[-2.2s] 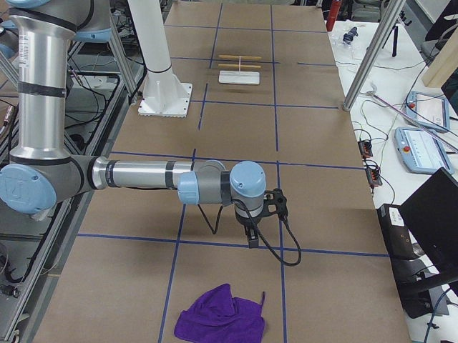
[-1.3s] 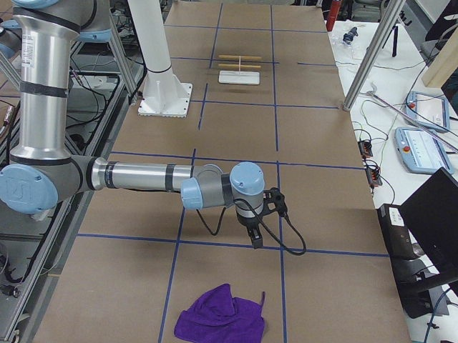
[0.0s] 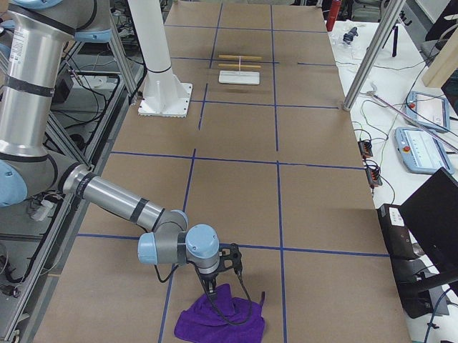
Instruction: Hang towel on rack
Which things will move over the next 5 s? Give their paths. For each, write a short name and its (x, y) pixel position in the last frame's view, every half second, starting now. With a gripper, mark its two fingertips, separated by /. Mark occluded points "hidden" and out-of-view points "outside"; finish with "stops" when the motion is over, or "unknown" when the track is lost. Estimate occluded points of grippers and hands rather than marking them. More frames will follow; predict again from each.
purple towel: (222, 319) (222, 319) (222, 319) (222, 319) (226, 308) (237, 277) (244, 226) (249, 165) (254, 104) (253, 79) (252, 77)
left gripper: (213, 299)/(213, 294) (193, 319)/(193, 313) (191, 325)/(191, 319) (191, 329)/(192, 324) (202, 313)/(202, 309) (230, 260)/(230, 257) (243, 201)/(243, 198) (248, 140)/(248, 137) (253, 78)/(253, 76) (255, 50)/(255, 48) (255, 48)/(255, 46)
right gripper: outside outside outside outside outside outside outside outside (282, 38)/(274, 38) (275, 44)/(266, 44) (268, 50)/(259, 50)

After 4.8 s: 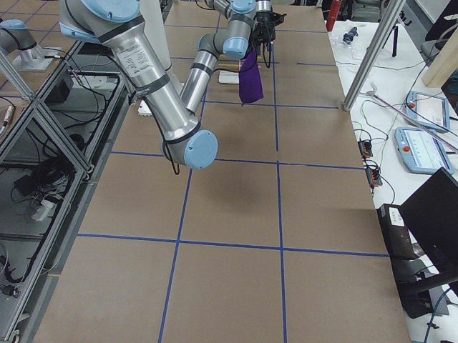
purple towel: (250, 79) (253, 76) (255, 74) (254, 75) (253, 77) (249, 77) (244, 76) (243, 75) (242, 73) stops
left gripper: (254, 49)/(254, 46) (257, 47)/(257, 45) (258, 46)/(258, 44) (257, 48)/(257, 45) (256, 49)/(256, 47) (253, 52)/(253, 50) (250, 55)/(250, 53) (249, 57)/(249, 55) (249, 59)/(249, 56) (249, 62)/(249, 58) (249, 64)/(249, 61)
right gripper: (269, 50)/(259, 50) (266, 50)/(258, 49) (263, 50)/(257, 49) (261, 50)/(257, 49) (260, 50)/(256, 49) (257, 44)/(254, 43) (254, 37)/(251, 37) (252, 38)/(249, 38) (249, 39)/(246, 39) (250, 40)/(247, 40) (253, 42)/(249, 42)

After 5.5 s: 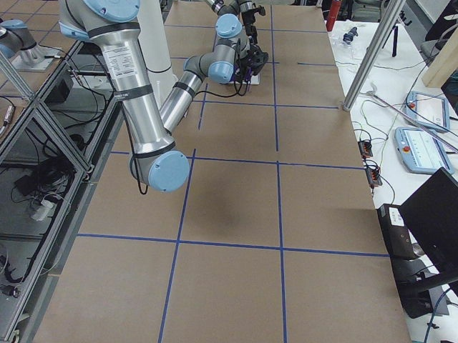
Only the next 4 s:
left gripper: (250, 67)/(250, 63) (250, 133)/(250, 129) (256, 189)/(256, 186) (261, 235)/(261, 231) (258, 240)/(258, 237) (260, 240)/(259, 237) (260, 241)/(259, 237) (258, 243)/(257, 239) (256, 245)/(256, 241)
right gripper: (255, 43)/(251, 44) (270, 28)/(264, 32) outside outside outside outside outside outside outside

